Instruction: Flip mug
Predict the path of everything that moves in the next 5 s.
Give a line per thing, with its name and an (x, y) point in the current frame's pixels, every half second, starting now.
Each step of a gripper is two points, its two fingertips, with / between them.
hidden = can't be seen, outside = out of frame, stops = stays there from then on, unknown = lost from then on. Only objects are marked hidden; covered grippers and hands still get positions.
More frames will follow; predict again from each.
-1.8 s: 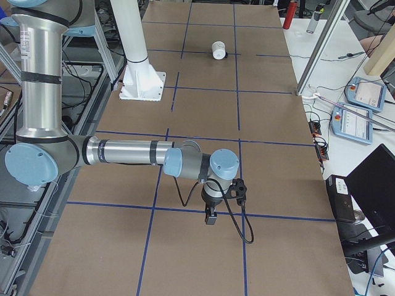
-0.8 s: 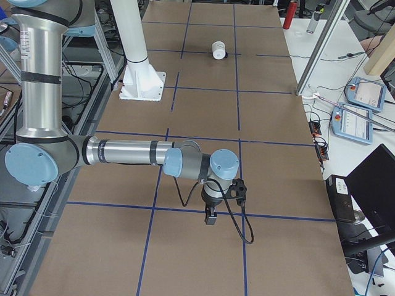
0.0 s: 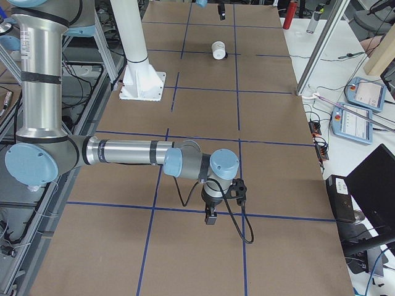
white mug: (218, 51) (218, 51) (218, 51) (218, 51) (218, 51) (218, 51) (219, 51) (221, 50) (222, 50) (223, 50) (225, 64)
robot's left gripper: (219, 23)/(221, 23) (219, 32)/(222, 29) (217, 40)/(220, 33) (217, 43)/(218, 37) (218, 47)/(219, 41) (218, 50)/(220, 44) (219, 50)/(220, 46) (219, 48)/(219, 48) (219, 47)/(220, 46) (224, 50)/(225, 50) (229, 64)/(229, 64)

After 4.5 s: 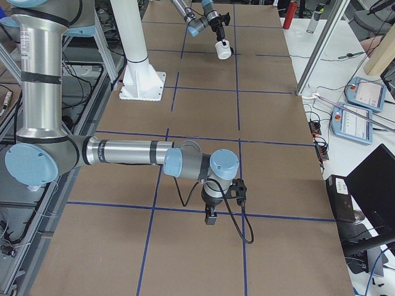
white mug: (223, 50) (225, 64) (222, 74) (214, 83) (212, 83) stops
robot's left gripper: (224, 50)/(224, 50) (229, 63)/(229, 63) (224, 78)/(224, 78) (216, 87)/(217, 87) (214, 87)/(214, 88) (213, 87)/(213, 88) (213, 88)/(213, 88) (211, 86)/(213, 90) (208, 76)/(214, 85) (220, 50)/(223, 58) (230, 16)/(231, 23)

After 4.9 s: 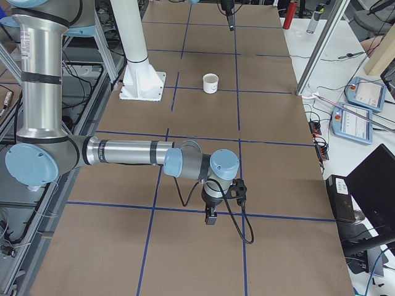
robot's left gripper: (229, 21)/(230, 28) outside outside outside outside outside stops

